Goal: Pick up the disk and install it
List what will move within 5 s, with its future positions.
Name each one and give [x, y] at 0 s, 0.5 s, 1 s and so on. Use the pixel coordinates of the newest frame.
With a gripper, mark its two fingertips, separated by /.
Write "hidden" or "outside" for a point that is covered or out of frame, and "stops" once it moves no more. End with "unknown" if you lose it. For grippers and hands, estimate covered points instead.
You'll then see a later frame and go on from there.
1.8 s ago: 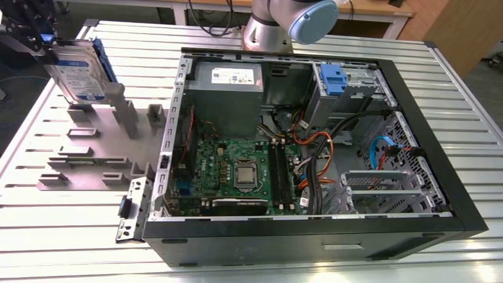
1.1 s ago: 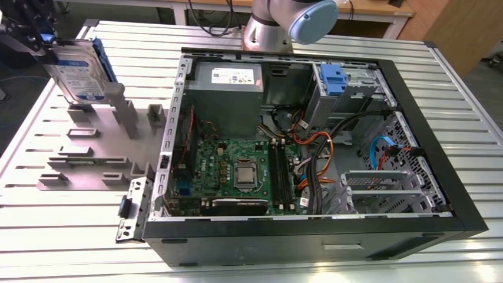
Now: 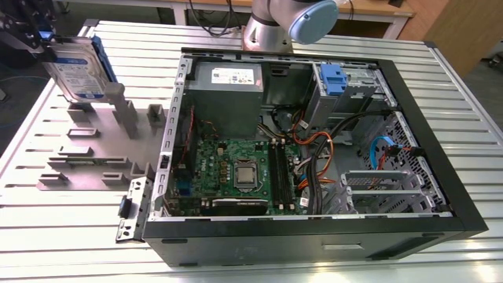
gripper: [57, 52]/[51, 62] [57, 51]/[50, 61] [56, 50]/[50, 60] [56, 49]/[49, 59] [55, 48]/[49, 58] [55, 48]/[48, 58] [54, 46]/[48, 56] [53, 45]/[47, 55] stops

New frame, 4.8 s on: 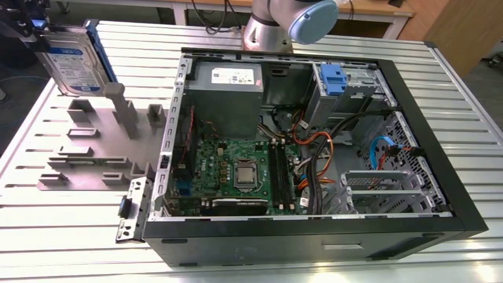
hard disk in blue caddy: [77, 61] [77, 61] [77, 60] [76, 58] [75, 57] [75, 56] [74, 56] stops
gripper: [51, 42]/[45, 52] [51, 41]/[44, 51] [51, 41]/[44, 50] [50, 39]/[43, 49] [49, 38]/[42, 48] [48, 37]/[41, 47] [48, 36]/[41, 46] [47, 35]/[40, 45] stops

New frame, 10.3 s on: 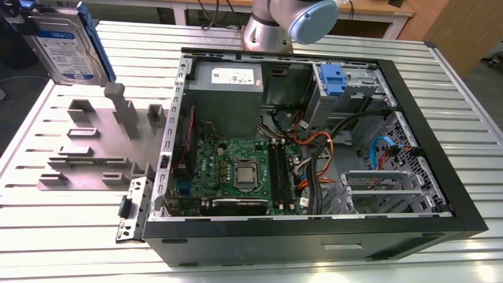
hard disk in blue caddy: [68, 46] [67, 45] [67, 45] [66, 44] [66, 43] [65, 41] [65, 40] [64, 40] [63, 38] stops
gripper: [42, 25]/[34, 35] [41, 24]/[33, 34] [41, 23]/[33, 33] [40, 23]/[32, 33] [39, 21]/[32, 31] [38, 20]/[31, 30] [38, 19]/[30, 28] [37, 18]/[29, 27] [36, 16]/[28, 26] [35, 14]/[27, 24] [34, 12]/[26, 22]

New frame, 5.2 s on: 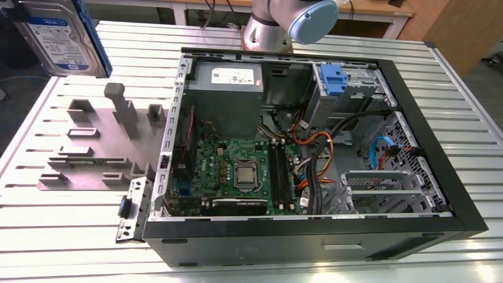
hard disk in blue caddy: [61, 35] [61, 33] [61, 32] [60, 31] [59, 30] [59, 29] [58, 28] [58, 27] [57, 25] stops
gripper: [34, 12]/[26, 22] [33, 10]/[25, 20] [32, 9]/[24, 18] [31, 7]/[23, 17] [30, 6]/[22, 16] [29, 4]/[21, 14] [29, 3]/[20, 13] [28, 2]/[19, 12] [27, 0]/[18, 10] outside/[17, 8] outside/[16, 6]

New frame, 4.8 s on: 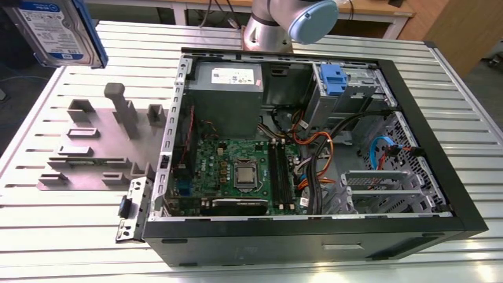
hard disk in blue caddy: [56, 23] [55, 21] [54, 19] [53, 17] [52, 16] [51, 14] [50, 12] [49, 11] [48, 9] stops
gripper: outside/[16, 7] outside/[15, 5] outside/[13, 2] outside/[12, 0] outside outside outside outside outside outside outside

